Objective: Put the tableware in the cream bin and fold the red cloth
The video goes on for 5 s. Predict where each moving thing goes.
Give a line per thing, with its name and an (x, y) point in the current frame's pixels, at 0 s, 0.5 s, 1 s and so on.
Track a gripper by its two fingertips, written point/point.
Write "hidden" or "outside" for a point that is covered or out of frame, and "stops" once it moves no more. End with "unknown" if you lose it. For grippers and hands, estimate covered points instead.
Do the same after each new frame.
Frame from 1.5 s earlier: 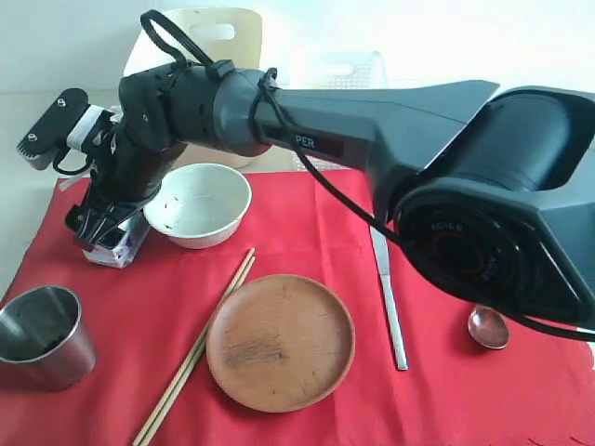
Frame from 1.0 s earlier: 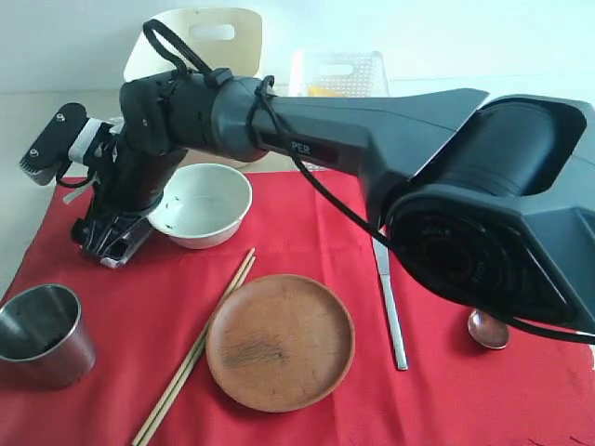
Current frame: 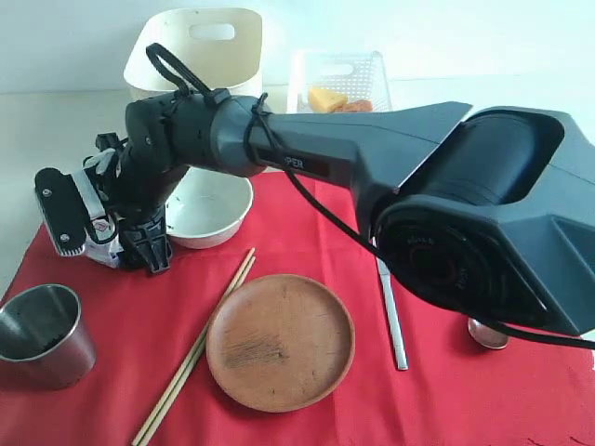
small milk carton: (114, 231) (95, 201) (76, 170) (89, 101) (255, 71) (328, 65) (339, 75) (346, 86) stops
robot's right gripper: (127, 263)/(103, 198) (121, 248)/(102, 204) (63, 188)/(55, 140) (84, 117)/(90, 68) (260, 65)/(271, 38) (335, 28)/(356, 8) (335, 76)/(360, 62) (338, 70)/(366, 61) (335, 37)/(379, 26) outside outside

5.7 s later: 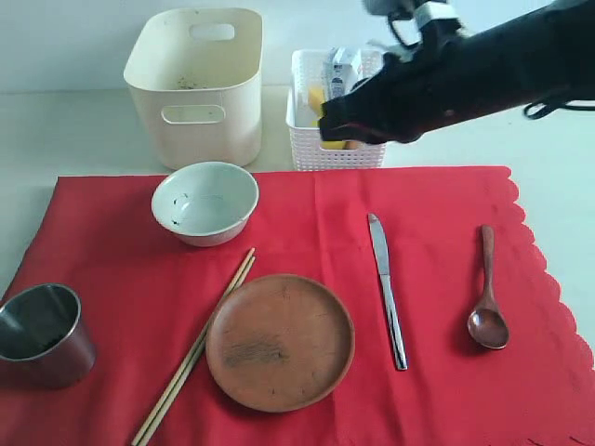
white bowl: (205, 203) (205, 203) (205, 203) (206, 206) (200, 188) (190, 89) (192, 42) (198, 69) (205, 111) (205, 111) hidden
robot's right gripper: (322, 130)/(323, 130) (265, 184)/(280, 180) (215, 177)/(264, 161) (240, 200)/(255, 193) (233, 172)/(237, 170) (231, 78)/(236, 77) (227, 26)/(232, 27) (206, 28)/(257, 37) (197, 57)/(207, 57) (196, 95)/(197, 94) (110, 182)/(115, 179)

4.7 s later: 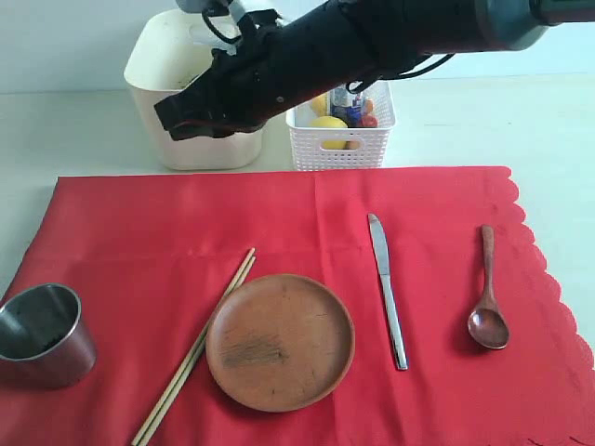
steel cup: (45, 336) (45, 336) (45, 336) (48, 343) (48, 341) (76, 237) (111, 107) (148, 14) (174, 54) (196, 90) (201, 98)
robot's right gripper: (172, 131)/(173, 131) (55, 241)/(81, 221) (20, 288)/(63, 243) (54, 319)/(68, 302) (60, 311)/(64, 307) (56, 205)/(60, 202) (134, 10)/(138, 8) outside (150, 5)/outside (131, 22)/(184, 13) (127, 46)/(170, 36)

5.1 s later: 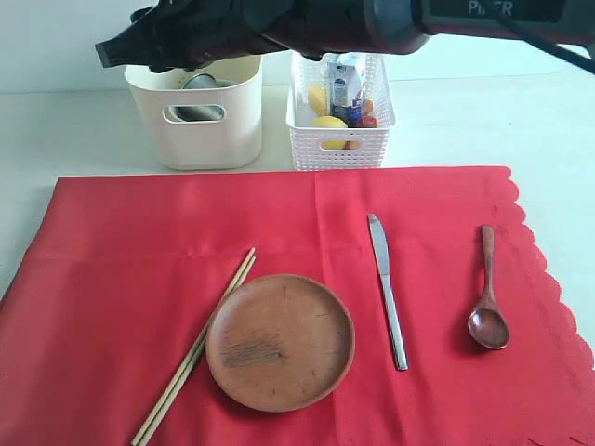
steel table knife: (387, 290) (387, 290) (387, 290) (387, 290) (387, 290) (387, 290) (386, 289) (386, 288) (380, 256) (386, 255) (386, 255)
robot's right gripper: (130, 45)/(163, 36) (214, 55)/(214, 54) (313, 68)/(314, 68) (376, 100)/(376, 100) (398, 182)/(399, 182) (375, 276)/(400, 263) (367, 282)/(398, 267) (367, 281)/(380, 273) (368, 231)/(370, 230) (361, 210)/(365, 207) (371, 255)/(405, 233)

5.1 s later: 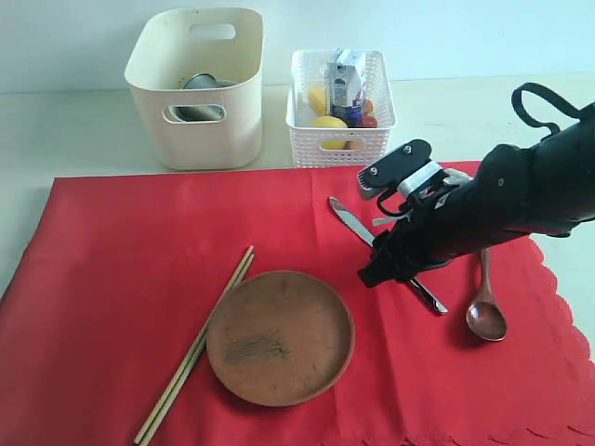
white bowl: (205, 111) (205, 111) (205, 111) (205, 111) (205, 111) (205, 111) (205, 111) (205, 103) (205, 94) stops
steel cup: (201, 98) (201, 98) (201, 98) (201, 98) (201, 98) (201, 98) (201, 98) (201, 91) (202, 84) stops
steel table knife: (386, 255) (390, 250) (366, 170) (315, 65) (247, 41) (218, 33) (207, 34) (207, 35) hidden hidden hidden
robot's right gripper: (374, 263)/(407, 241) (387, 256)/(394, 251) (386, 177)/(394, 172) (310, 73)/(319, 69) (229, 8)/(239, 7) outside (204, 3)/(213, 5) (201, 3)/(222, 9) (193, 59)/(224, 59) (270, 69)/(270, 69) (392, 189)/(400, 187)

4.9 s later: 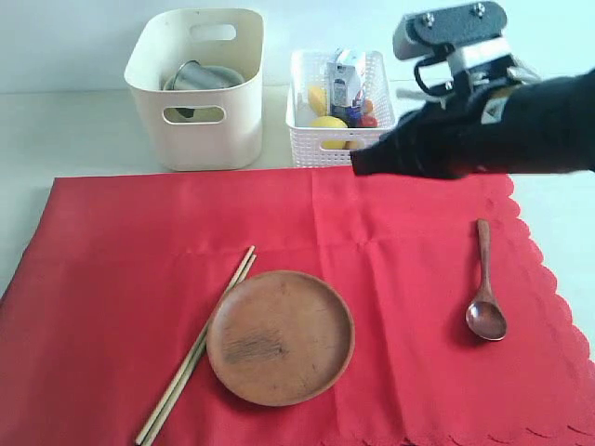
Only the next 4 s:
dark wooden spoon: (485, 291) (485, 291) (485, 291) (487, 275) (500, 232) (477, 165) (375, 101) (226, 88) (174, 286)
robot's right gripper: (379, 145)/(380, 145) (414, 222)/(467, 204) (447, 273)/(495, 260) (464, 273)/(472, 271) (477, 213)/(486, 211) (479, 149)/(488, 149) (409, 68)/(417, 67) (203, 35)/(211, 33) (226, 47)/(266, 53)

